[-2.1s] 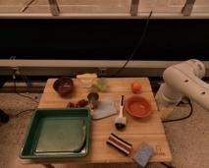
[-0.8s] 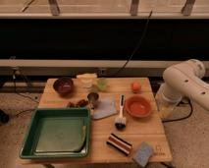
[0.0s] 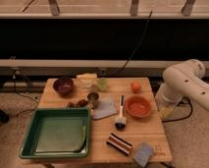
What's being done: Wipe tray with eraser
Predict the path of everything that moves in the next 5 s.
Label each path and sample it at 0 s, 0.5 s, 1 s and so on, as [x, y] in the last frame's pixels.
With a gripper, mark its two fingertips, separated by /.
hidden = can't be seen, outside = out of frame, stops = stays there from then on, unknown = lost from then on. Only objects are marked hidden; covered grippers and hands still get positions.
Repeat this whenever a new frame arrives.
striped eraser: [119, 144] [119, 144] [119, 144] [119, 144] [119, 144] [119, 144] [119, 144] [119, 144] [120, 144] [121, 142] [121, 136]
robot's right gripper: [160, 119]/[155, 100] [154, 126]/[149, 106] [140, 143]/[135, 121] [127, 152]/[122, 130] [123, 152]/[120, 132] [122, 154]/[121, 135] [123, 158]/[123, 139] [120, 159]/[122, 139] [122, 152]/[122, 142] [123, 146]/[124, 144] [125, 138]/[125, 137]

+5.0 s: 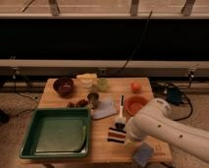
striped eraser: [121, 136] [120, 133] [118, 133] [98, 129] [84, 124] [73, 122] [65, 125] [61, 129] [61, 129] [62, 126] [56, 131]
robot's right gripper: [125, 138]/[125, 137] [124, 135]/[124, 133] [123, 135]/[122, 133] [103, 131]/[103, 129] [87, 125]/[87, 123] [78, 121]/[78, 120] [68, 126]/[68, 124] [63, 129]/[63, 128] [65, 129]/[64, 127] [65, 125]/[65, 124] [59, 130]/[58, 129]

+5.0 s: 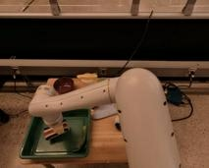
striped eraser: [56, 131] [64, 132] [71, 132] [69, 127] [57, 132] [55, 139] [67, 135] [63, 131] [54, 128] [59, 134] [63, 140]
green tray: [57, 133] [58, 133] [59, 133] [62, 132] stops
long green pepper: [83, 139] [83, 139] [84, 138] [87, 134] stops
robot's right gripper: [59, 130]/[58, 129] [58, 139]/[58, 138] [74, 132]/[73, 131] [74, 127]/[74, 125] [58, 130]/[58, 129] [55, 142]/[55, 140] [70, 135]/[69, 134] [68, 127]/[68, 126] [58, 128]/[57, 127] [50, 138]/[49, 137] [63, 140]/[63, 139]

